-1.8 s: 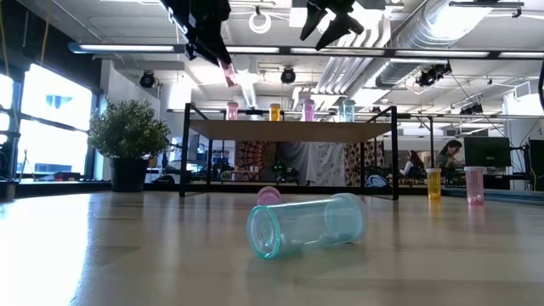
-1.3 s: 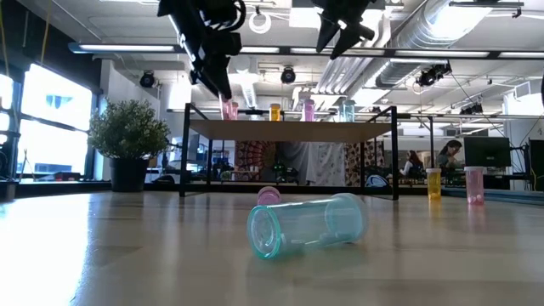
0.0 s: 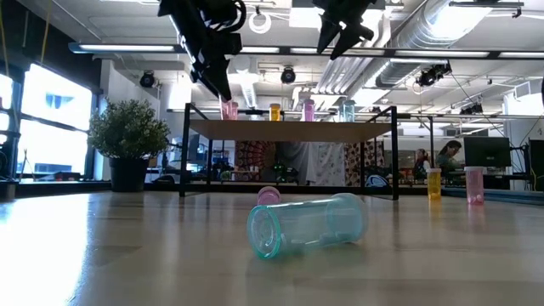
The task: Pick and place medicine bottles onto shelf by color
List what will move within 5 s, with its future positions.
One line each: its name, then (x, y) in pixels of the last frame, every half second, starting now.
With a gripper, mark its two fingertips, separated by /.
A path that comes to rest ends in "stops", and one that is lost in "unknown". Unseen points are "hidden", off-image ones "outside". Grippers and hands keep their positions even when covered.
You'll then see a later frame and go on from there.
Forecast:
robot's left gripper: (226, 101)/(228, 100) (227, 108)/(229, 106) (227, 110)/(229, 109) (222, 108)/(227, 107) (220, 99)/(224, 96) (221, 70)/(225, 64) (220, 57)/(224, 51) (222, 56)/(226, 49) (220, 50)/(224, 43) stops
robot's right gripper: (319, 54)/(332, 60) (319, 54)/(332, 60) (319, 54)/(332, 60) (319, 54)/(332, 60) (319, 54)/(332, 60) (347, 49)/(359, 53) (393, 83)/(408, 83) (421, 114)/(441, 115) (429, 149)/(449, 150) (423, 152)/(443, 156) (423, 153)/(445, 157)

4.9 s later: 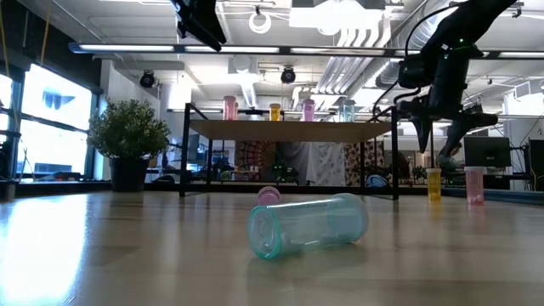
amber medicine bottle: (434, 184) (434, 184) (435, 184) (439, 181) (435, 165) (402, 99) (361, 46) (318, 37) (295, 36) (285, 26) (282, 23)
robot's left gripper: (220, 50)/(224, 43) (220, 50)/(224, 44) (220, 50)/(224, 44) (220, 50)/(224, 44) (220, 50)/(224, 44) (220, 50)/(224, 44) (220, 49)/(224, 42) (218, 51)/(221, 43) (218, 50)/(221, 42) (243, 32)/(244, 20) (267, 27)/(268, 16)
robot's right gripper: (424, 153)/(445, 157) (427, 164)/(449, 167) (428, 173)/(451, 176) (431, 177)/(445, 179) (432, 162)/(443, 163) (400, 91)/(410, 93) (359, 31)/(366, 35) (315, 26)/(321, 31) (291, 33)/(295, 38) (286, 23)/(288, 30) (285, 12)/(285, 20)

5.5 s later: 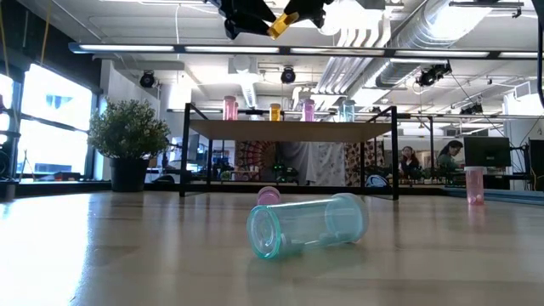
amber medicine bottle: (282, 25) (285, 26) (285, 26) (284, 26) (284, 26) (285, 52) (283, 81) (291, 70) (294, 69) (284, 75) (277, 89)
robot's left gripper: (272, 34)/(274, 22) (272, 34)/(274, 25) (273, 32)/(274, 30) (275, 29)/(275, 28) (269, 38)/(269, 37) (252, 29)/(252, 28) (239, 14)/(239, 13) stops
robot's right gripper: (286, 15)/(286, 22) (288, 16)/(289, 24) (287, 16)/(288, 23) (279, 9)/(280, 18) (276, 16)/(278, 23) (275, 42)/(280, 47) (273, 74)/(279, 78) (281, 70)/(287, 73) (284, 43)/(288, 49) (273, 60)/(277, 66) (270, 84)/(275, 89)

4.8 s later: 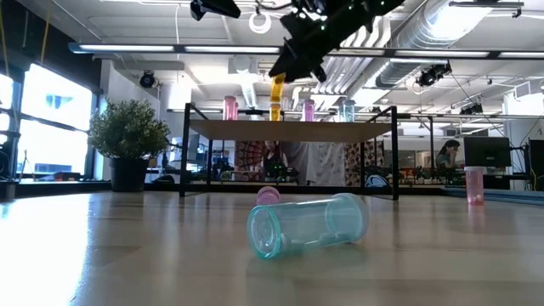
amber medicine bottle: (277, 87) (277, 93) (276, 100) (275, 107) (276, 108) stops
robot's right gripper: (271, 76)/(275, 81) (271, 93)/(275, 97) (273, 96)/(277, 99) (269, 97)/(273, 100) (269, 101)/(273, 104) (268, 101)/(274, 104) (269, 93)/(276, 97) (274, 64)/(282, 70) (312, 49)/(321, 55) (361, 56)/(375, 65) (403, 101)/(422, 108)

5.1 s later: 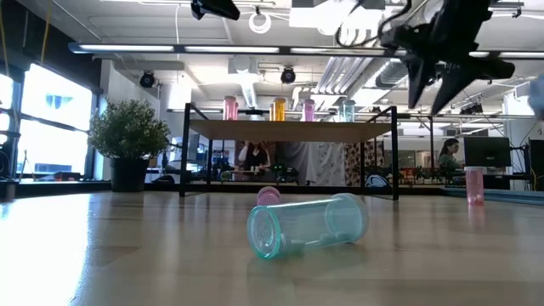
pink medicine bottle: (474, 185) (474, 185) (474, 185) (474, 185) (474, 185) (475, 185) (477, 185) (480, 185) (479, 183) (470, 151) (422, 82)
robot's left gripper: (238, 18)/(239, 16) (237, 21)/(239, 16) (236, 23)/(239, 18) (236, 23)/(239, 18) (236, 23)/(239, 18) (236, 23)/(239, 18) (236, 23)/(239, 18) (236, 23)/(239, 18) (236, 23)/(239, 18) (233, 28)/(238, 16) (239, 9)/outside
robot's right gripper: (411, 109)/(430, 115) (449, 104)/(459, 110) (480, 113)/(490, 115) (472, 113)/(492, 115) (459, 125)/(482, 127) (469, 157)/(493, 158) (461, 170)/(484, 173) (469, 173)/(493, 175) (473, 173)/(488, 174) (468, 141)/(482, 144) (421, 71)/(431, 78)

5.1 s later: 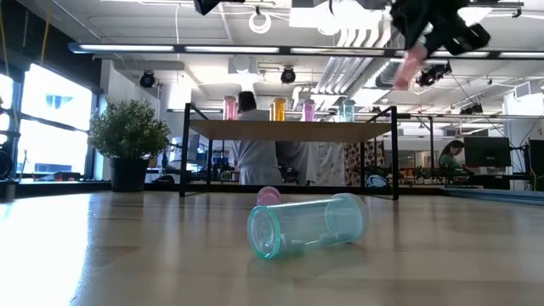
pink medicine bottle: (411, 67) (357, 3) hidden hidden hidden hidden hidden hidden hidden (220, 3) (224, 9)
robot's left gripper: outside outside (348, 4)/outside outside outside outside outside outside outside (234, 7)/outside (239, 12)/(240, 2)
robot's right gripper: (409, 54)/(418, 62) outside outside outside outside outside outside outside outside outside outside

